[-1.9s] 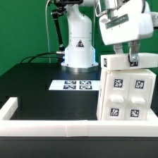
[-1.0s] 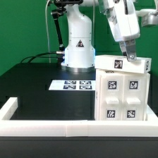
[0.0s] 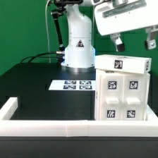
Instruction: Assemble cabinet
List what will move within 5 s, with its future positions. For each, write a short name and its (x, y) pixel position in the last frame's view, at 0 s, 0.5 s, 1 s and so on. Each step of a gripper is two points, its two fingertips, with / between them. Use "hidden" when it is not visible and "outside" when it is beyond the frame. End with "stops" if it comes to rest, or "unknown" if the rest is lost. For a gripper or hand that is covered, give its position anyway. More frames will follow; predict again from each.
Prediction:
gripper: (123, 51)/(148, 49) (120, 52)/(154, 48) (117, 55)/(148, 50) (118, 57)/(140, 52) (115, 65)/(132, 58) (116, 64)/(128, 59) (112, 63)/(132, 60) (113, 63)/(137, 61) (114, 62)/(138, 61) (117, 61)/(135, 61) (124, 60)/(134, 62)

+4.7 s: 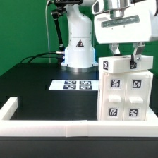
white cabinet top: (126, 64) (125, 64) (124, 64) (123, 65) (122, 65) (122, 65) (122, 65) (122, 65) (122, 65) (123, 65) (124, 65)
gripper: (120, 61)/(135, 62) (125, 60)/(133, 62) (127, 60)/(131, 62) (127, 54)/(136, 56) (123, 53)/(142, 56) (119, 52)/(149, 53) (114, 55)/(148, 52) (116, 56)/(144, 51) (115, 62)/(134, 55) (114, 67)/(130, 60) (114, 66)/(130, 61)

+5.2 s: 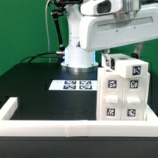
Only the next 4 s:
white cabinet top: (125, 65) (124, 65) (124, 65) (126, 64) (130, 62) (129, 62) (126, 63) (123, 63) (119, 64)
white cabinet body: (123, 96) (123, 96) (123, 95) (124, 95) (125, 94) (125, 94) (123, 95) (120, 95) (118, 95)
white cabinet door: (134, 99) (134, 99) (135, 99) (136, 98) (137, 97) (142, 99) (145, 100) (141, 99) (138, 98)
white cabinet door: (111, 98) (111, 98) (112, 98) (114, 97) (115, 95) (113, 95) (111, 95) (108, 96) (106, 96)
gripper: (113, 65)/(133, 61) (112, 64)/(135, 62) (114, 63)/(136, 63) (119, 62)/(136, 63) (128, 59)/(136, 63) (130, 59)/(133, 63) (129, 59)/(131, 64) (127, 50)/(133, 53) (128, 48)/(135, 50)

